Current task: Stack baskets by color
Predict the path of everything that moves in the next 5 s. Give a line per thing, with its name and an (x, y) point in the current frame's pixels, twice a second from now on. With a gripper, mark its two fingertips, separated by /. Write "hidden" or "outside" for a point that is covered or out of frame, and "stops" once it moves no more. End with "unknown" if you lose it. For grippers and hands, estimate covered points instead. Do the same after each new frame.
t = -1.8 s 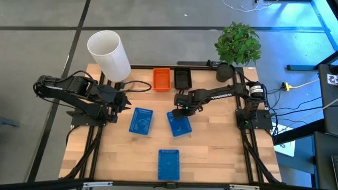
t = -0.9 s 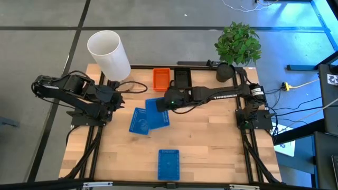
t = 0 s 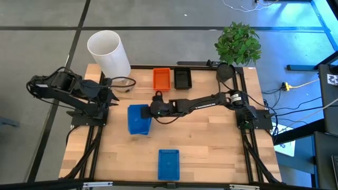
blue plastic basket: (138, 119) (145, 124) (146, 126) stops
blue plastic basket: (141, 121) (145, 125) (146, 127) stops
robot's right gripper: (144, 112)/(144, 112) (151, 117)/(151, 117) (152, 118)/(153, 118) (151, 117)/(151, 117) (147, 118)/(148, 118) (151, 118)/(151, 118) (149, 118)/(150, 118) (147, 118)/(149, 117) (158, 139)/(159, 137) (163, 142)/(163, 139) (165, 148)/(164, 146)

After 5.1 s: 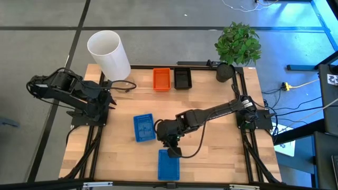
blue plastic basket: (168, 165) (168, 165) (168, 165) (168, 165) (168, 165) (165, 157) (159, 145) (155, 137) (152, 130) (149, 125) (149, 125)
robot's right gripper: (164, 148)/(164, 145) (163, 146)/(163, 144) (164, 149)/(164, 145) (166, 153)/(166, 149) (167, 154)/(167, 150) (164, 149)/(164, 149) (155, 131)/(155, 131) (145, 112)/(145, 112) (146, 116)/(146, 116) stops

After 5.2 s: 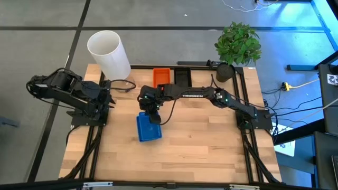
blue plastic basket: (148, 128) (147, 128) (147, 128) (148, 128) (149, 128) (150, 129) (158, 131) (162, 132) (162, 132) (163, 131) (169, 121)
blue plastic basket: (148, 128) (147, 129) (147, 129) (148, 129) (149, 129) (150, 129) (158, 132) (162, 133) (162, 133) (163, 132) (169, 122)
blue plastic basket: (150, 126) (148, 127) (147, 128) (148, 128) (149, 128) (150, 129) (158, 131) (162, 132) (162, 132) (163, 131) (169, 121)
robot's right gripper: (145, 115)/(145, 115) (145, 117)/(145, 114) (143, 115)/(143, 112) (134, 123)/(133, 122) (132, 130)/(132, 130) (136, 128)/(136, 128) (145, 124)/(145, 124) (148, 123)/(148, 123) (165, 137)/(165, 137) (169, 130)/(169, 130) (175, 116)/(175, 116)

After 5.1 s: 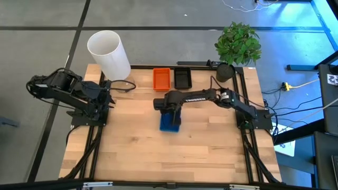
robot's left gripper: (115, 104)/(114, 107) (115, 104)/(114, 107) (115, 104)/(114, 107) (108, 101)/(108, 101) (94, 91)/(94, 91) (85, 90)/(85, 90) (90, 94)/(90, 94) (96, 93)/(96, 93) (106, 94)/(106, 94) (116, 97)/(116, 97) (128, 102)/(128, 102)
robot's right gripper: (176, 113)/(176, 113) (175, 107)/(175, 107) (164, 101)/(164, 101) (173, 95)/(173, 95) (187, 91)/(187, 91) (200, 87)/(200, 87) (215, 85)/(215, 85) (226, 93)/(226, 93) (231, 98)/(231, 98) stops

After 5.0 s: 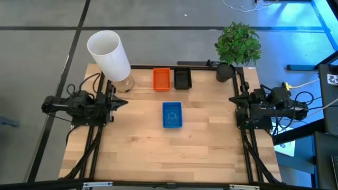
robot's left gripper: (128, 102)/(128, 102) (131, 104)/(131, 104) (133, 106)/(133, 106) stops
robot's right gripper: (229, 99)/(229, 99) (218, 107)/(218, 107) (214, 110)/(214, 110) (212, 113)/(212, 113) stops

